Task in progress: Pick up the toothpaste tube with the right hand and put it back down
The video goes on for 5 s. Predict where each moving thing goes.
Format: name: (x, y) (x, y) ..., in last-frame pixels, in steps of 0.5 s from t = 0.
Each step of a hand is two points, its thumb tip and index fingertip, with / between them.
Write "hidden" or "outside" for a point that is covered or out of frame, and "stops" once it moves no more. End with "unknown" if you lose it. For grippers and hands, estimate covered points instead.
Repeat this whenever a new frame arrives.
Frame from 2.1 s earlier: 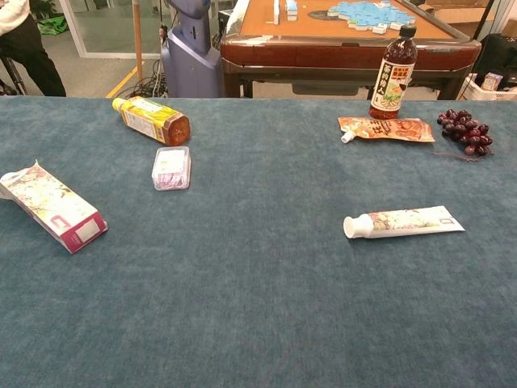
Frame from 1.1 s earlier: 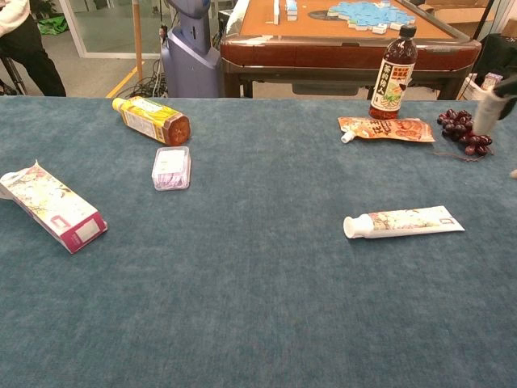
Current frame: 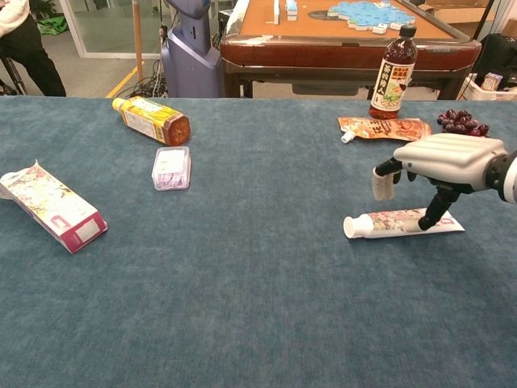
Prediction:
white floral toothpaste tube: (402, 223) (402, 223) (403, 223) (401, 215) (397, 201) (363, 176) (334, 180) (316, 187) (310, 190) stops
left robot hand: outside outside outside outside outside outside (45, 202)/(131, 133) (110, 234)/(207, 168) (138, 247)/(233, 186) (145, 256)/(238, 200) (142, 261)/(235, 207)
right robot hand: (403, 227)/(380, 199) (394, 235)/(371, 208) (394, 237)/(375, 212) (388, 227)/(372, 203) (377, 209)/(364, 187) (343, 184)/(326, 162) (317, 192)/(296, 169) (298, 198)/(277, 175) (291, 202)/(270, 179) (288, 205)/(269, 182) (287, 208)/(269, 185)

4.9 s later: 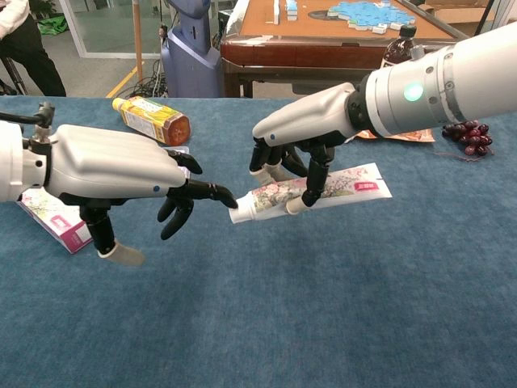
white floral toothpaste tube: (310, 192) (309, 190) (309, 187) (308, 184) (306, 180) (305, 177) (304, 175) (302, 171) (303, 169) (303, 162) (313, 165)
left robot hand: (144, 260)/(237, 207) (137, 262)/(230, 209) (140, 266)/(232, 213) (141, 268)/(233, 217) (141, 272)/(233, 219) (141, 274)/(233, 222) (141, 274)/(234, 221) (141, 272)/(233, 221) (137, 273)/(227, 224) (137, 274)/(226, 225) (114, 253)/(201, 203)
right robot hand: (288, 208)/(269, 184) (284, 208)/(267, 186) (284, 207)/(266, 186) (280, 207)/(263, 186) (278, 205)/(262, 184) (276, 201)/(261, 182) (276, 199)/(261, 179) (275, 196)/(260, 176) (275, 192)/(261, 172) (274, 183)/(260, 162) (284, 183)/(272, 161)

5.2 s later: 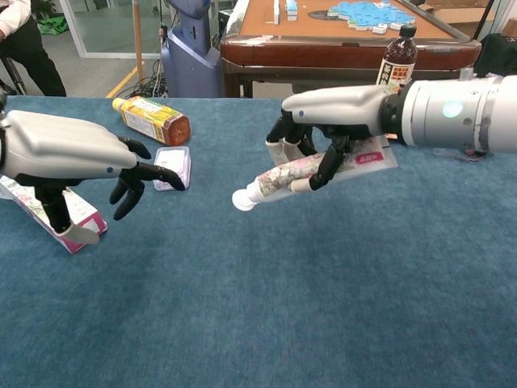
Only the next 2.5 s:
white floral toothpaste tube: (319, 171) (305, 194) (294, 202) stops
left robot hand: (98, 239)/(183, 189) (68, 228)/(152, 176) (57, 225)/(140, 170) (37, 203)/(111, 142) (11, 175)/(73, 106) outside
right robot hand: (291, 186)/(280, 164) (290, 202)/(280, 178) (292, 198)/(266, 163) (347, 163)/(306, 112) (422, 122)/(384, 61) outside

